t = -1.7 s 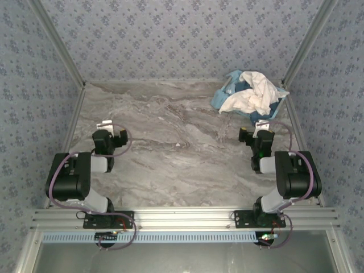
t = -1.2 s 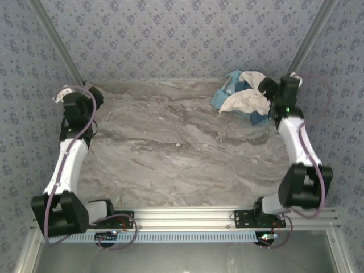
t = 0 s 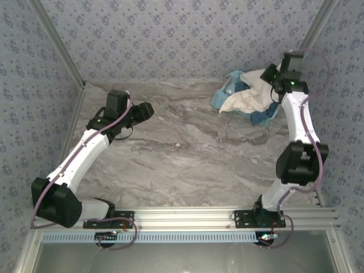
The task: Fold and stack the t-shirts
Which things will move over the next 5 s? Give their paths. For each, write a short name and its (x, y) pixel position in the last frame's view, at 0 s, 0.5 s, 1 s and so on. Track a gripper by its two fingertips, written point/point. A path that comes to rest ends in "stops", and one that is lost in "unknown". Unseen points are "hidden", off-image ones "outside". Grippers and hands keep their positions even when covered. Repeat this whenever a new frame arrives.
white printed t-shirt: (254, 93) (227, 83) (182, 129) (170, 124) (185, 135) (199, 146) (201, 151) (194, 144) (182, 131) (171, 128) (169, 127)
robot's left gripper: (138, 108)/(148, 102) (126, 113)/(137, 107) (102, 120)/(113, 111) (96, 139)/(109, 126) (114, 141)/(124, 128) (144, 148)/(153, 135) (153, 132)/(162, 122) (161, 131)/(161, 131) (128, 119)/(128, 119) (115, 128)/(115, 128) (116, 131)/(116, 131)
robot's right gripper: (269, 70)/(270, 70) (215, 42)/(215, 42) (135, 111)/(135, 111) (127, 102)/(128, 102) (214, 102)/(214, 102) (242, 152)/(244, 154) (245, 154)/(257, 162) (229, 160)/(238, 165) (215, 132)/(216, 132) (217, 130)/(224, 133) (220, 141)/(225, 144)

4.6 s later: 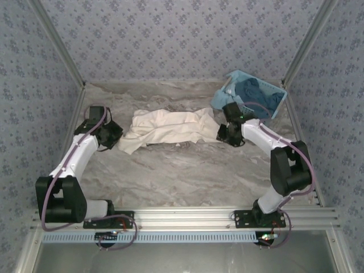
white printed t-shirt: (169, 127) (169, 127) (169, 128) (173, 133) (177, 141) (177, 144) (178, 144) stops
robot's left gripper: (116, 130)/(116, 130) (116, 131)/(116, 131) (117, 131)/(117, 131) (119, 132)/(119, 132) (124, 136)/(124, 136) (126, 144)/(126, 144) (126, 148)/(126, 148) (126, 150)/(126, 150) (127, 150)/(127, 150) (128, 152)/(128, 152) (131, 154)/(131, 154)
robot's right gripper: (220, 138)/(225, 140) (220, 139)/(225, 141) (221, 136)/(222, 136) (227, 136)/(228, 136) (231, 155)/(238, 159) (232, 160)/(239, 165) (232, 162)/(237, 167) (234, 160)/(241, 167) (235, 166)/(240, 171) (234, 163)/(239, 168) (237, 163)/(237, 163)

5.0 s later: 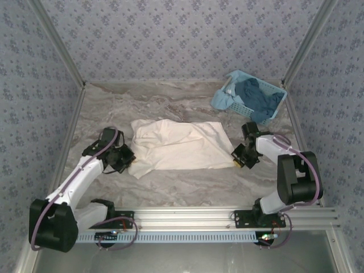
white printed t-shirt: (179, 147) (181, 149) (182, 150) (182, 150) (171, 140) (171, 134) (174, 131) (175, 130) (177, 130) (171, 116) (152, 116)
robot's left gripper: (131, 154)/(131, 154) (144, 171)/(145, 170) (128, 163)/(137, 154) (136, 150)/(136, 150) (121, 129)/(121, 129) (123, 109)/(129, 106) (109, 146)/(117, 139) (122, 149)/(127, 141) (121, 131)/(121, 131) (77, 80)/(77, 80) (28, 63)/(28, 63)
robot's right gripper: (237, 162)/(237, 163) (242, 150)/(242, 150) (246, 153)/(246, 154) (245, 153)/(246, 153) (249, 135)/(249, 136) (246, 136)/(246, 136) (243, 135)/(243, 135) (242, 137)/(242, 138) (238, 131)/(238, 132) (234, 79)/(235, 79) (242, 67)/(243, 67)

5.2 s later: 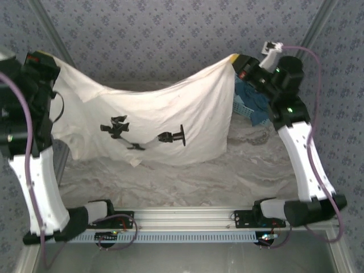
white printed t-shirt: (144, 118) (138, 86) (136, 73) (140, 105) (146, 118) (153, 130) (154, 131) (155, 128) (154, 126) stops
robot's left gripper: (32, 48)/(32, 48) (39, 18)/(39, 18) (34, 41)/(34, 41) (112, 174)/(112, 174) (118, 178)/(118, 178) (108, 173)/(108, 173) (97, 170)/(97, 170) (96, 145)/(96, 145) (91, 139)/(91, 139) (89, 135)/(89, 135) (91, 129)/(91, 129)
robot's right gripper: (234, 56)/(234, 56) (213, 21)/(214, 21) (224, 30)/(224, 31) (213, 126)/(213, 126) (224, 143)/(224, 143) (231, 153)/(231, 153) (230, 163)/(231, 163) (226, 146)/(226, 146) (223, 132)/(223, 132) (220, 125)/(221, 125) (218, 123)/(219, 123)

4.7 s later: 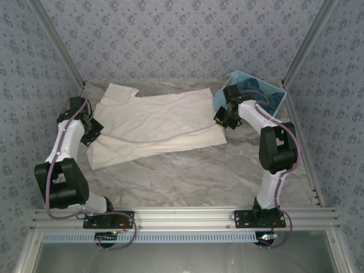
white printed t-shirt: (154, 125) (154, 124) (154, 124) (154, 124) (154, 124) (154, 123) (157, 134) (160, 143) stops
robot's left gripper: (91, 132)/(91, 132) (91, 128)/(91, 128) (85, 132)/(94, 123) (87, 170)/(91, 159) (91, 172)/(93, 163) (93, 160)/(93, 160) (91, 167)/(91, 167) (89, 177)/(89, 177) (99, 167)/(103, 158) (120, 172)/(123, 165) (125, 155)/(125, 155)
robot's right gripper: (219, 123)/(219, 124) (218, 122)/(218, 123) (215, 114)/(224, 120) (222, 136)/(231, 142) (218, 136)/(227, 142) (222, 135)/(222, 135) (226, 152)/(226, 153) (232, 171)/(232, 172) (217, 149)/(227, 155) (199, 144)/(208, 148) (200, 143)/(207, 147)

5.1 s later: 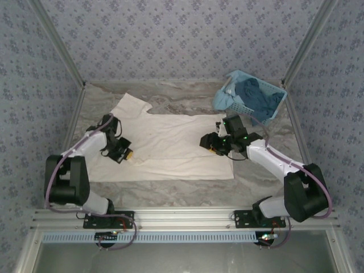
white printed t-shirt: (160, 145) (160, 145) (160, 145) (160, 145) (160, 145) (159, 145) (155, 150) (152, 152) stops
robot's left gripper: (127, 152)/(127, 152) (135, 144)/(135, 144) (119, 139)/(127, 135) (125, 148)/(127, 146) (118, 152)/(125, 146) (112, 152)/(116, 148) (105, 168)/(109, 164) (100, 128)/(105, 122) (107, 101)/(112, 96) (113, 98)/(120, 93) (116, 101)/(121, 98)
robot's right gripper: (200, 143)/(207, 147) (201, 143)/(208, 147) (201, 143)/(207, 147) (215, 152)/(219, 154) (225, 158)/(228, 160) (214, 156)/(219, 158) (206, 167)/(212, 170) (210, 143)/(218, 146) (215, 117)/(222, 120) stops

